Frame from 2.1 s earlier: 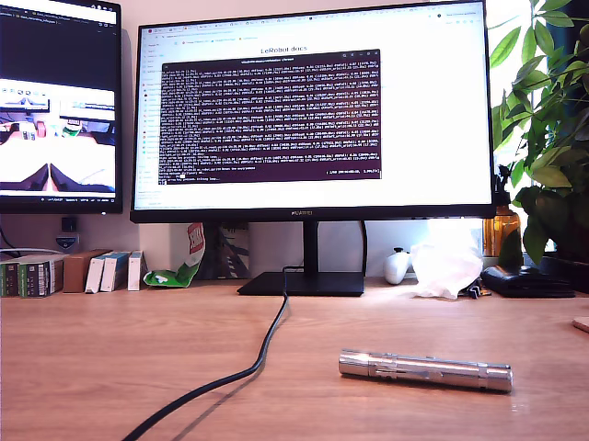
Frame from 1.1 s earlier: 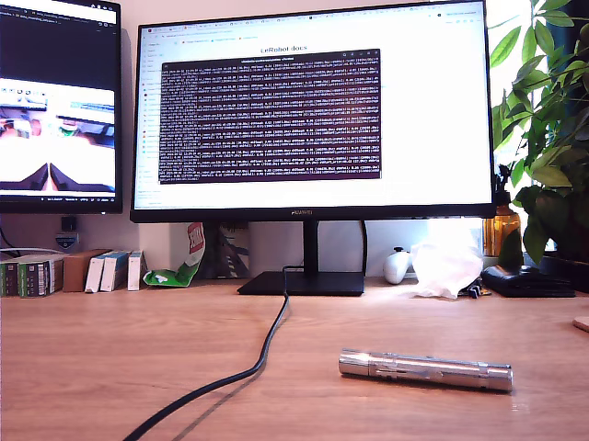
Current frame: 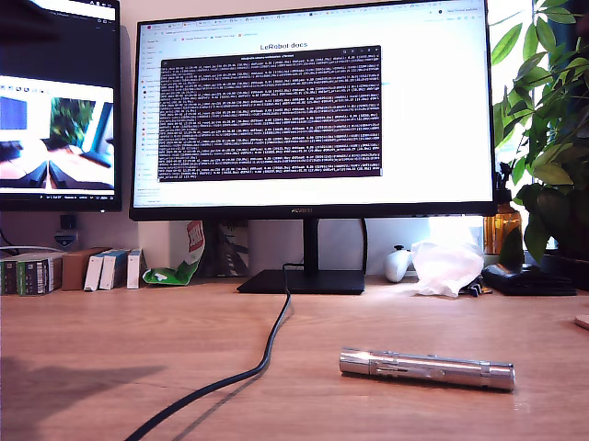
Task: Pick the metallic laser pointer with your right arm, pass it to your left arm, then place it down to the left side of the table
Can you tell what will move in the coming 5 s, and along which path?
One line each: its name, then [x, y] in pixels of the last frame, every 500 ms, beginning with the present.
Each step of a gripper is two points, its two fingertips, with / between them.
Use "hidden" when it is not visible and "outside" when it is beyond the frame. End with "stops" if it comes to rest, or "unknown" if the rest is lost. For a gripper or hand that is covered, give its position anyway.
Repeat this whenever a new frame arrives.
metallic laser pointer: [427, 369] [427, 369] [427, 369] [427, 369] [428, 368] [417, 355] [365, 309] [314, 263] [271, 210] [272, 199] [275, 202]
left gripper: [61, 28]/[61, 22] [101, 96]/[106, 90] [23, 222]/[31, 218] [11, 261]/[20, 256] [29, 248]/[40, 241] [56, 241]/[67, 231] [119, 234]/[134, 219] [182, 228]/[201, 206] [204, 220]/[220, 189] [225, 207]/[239, 182] [225, 207]/[236, 186]
right gripper: outside [528, 109]/[514, 109] [502, 287]/[489, 278] [488, 333]/[484, 313] [480, 382]/[479, 356] [457, 378]/[460, 353] [401, 331]/[407, 309] [346, 283]/[354, 265] [301, 228]/[311, 211] [287, 216]/[298, 198] [288, 218]/[299, 201]

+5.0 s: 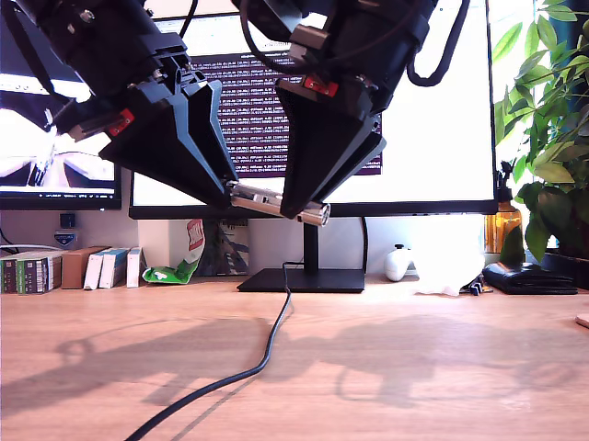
metallic laser pointer: [275, 202] [271, 198] [258, 194] [256, 193] [258, 191] [257, 190] [232, 194] [157, 203] [113, 204] [90, 206] [66, 209]
left gripper: [225, 207]/[236, 186] [208, 209]/[222, 184] [203, 218]/[214, 178] [197, 220]/[207, 178] [202, 216]/[203, 178] [203, 214]/[200, 177] [177, 218]/[175, 182] [106, 228]/[106, 194] [66, 232]/[66, 199] [41, 233]/[43, 202] [18, 237]/[22, 206]
right gripper: [288, 218]/[299, 201] [289, 214]/[300, 197] [277, 208]/[289, 193] [277, 207]/[289, 192] [281, 206]/[292, 191] [281, 205]/[295, 190] [297, 191]/[317, 184] [325, 123]/[336, 123] [294, 76]/[303, 72] outside outside

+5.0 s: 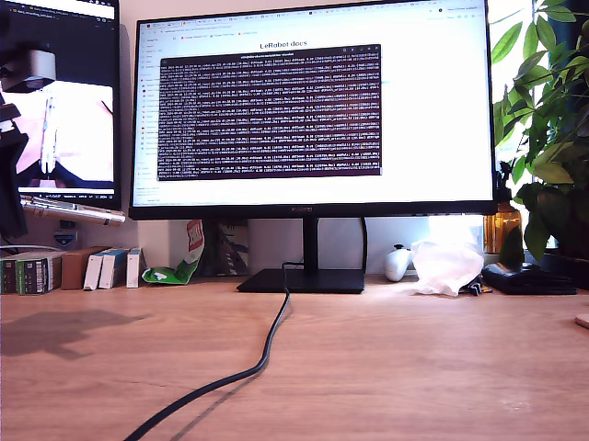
metallic laser pointer: [66, 209] [55, 277] [53, 305] [52, 330] [55, 338] [58, 343] [60, 347] stops
left gripper: [18, 237]/[22, 206] [5, 300]/[10, 269] [2, 329]/[9, 298] [1, 322]/[8, 297] [20, 254]/[26, 237] [43, 174]/[49, 163] [62, 109]/[68, 104] outside outside outside outside

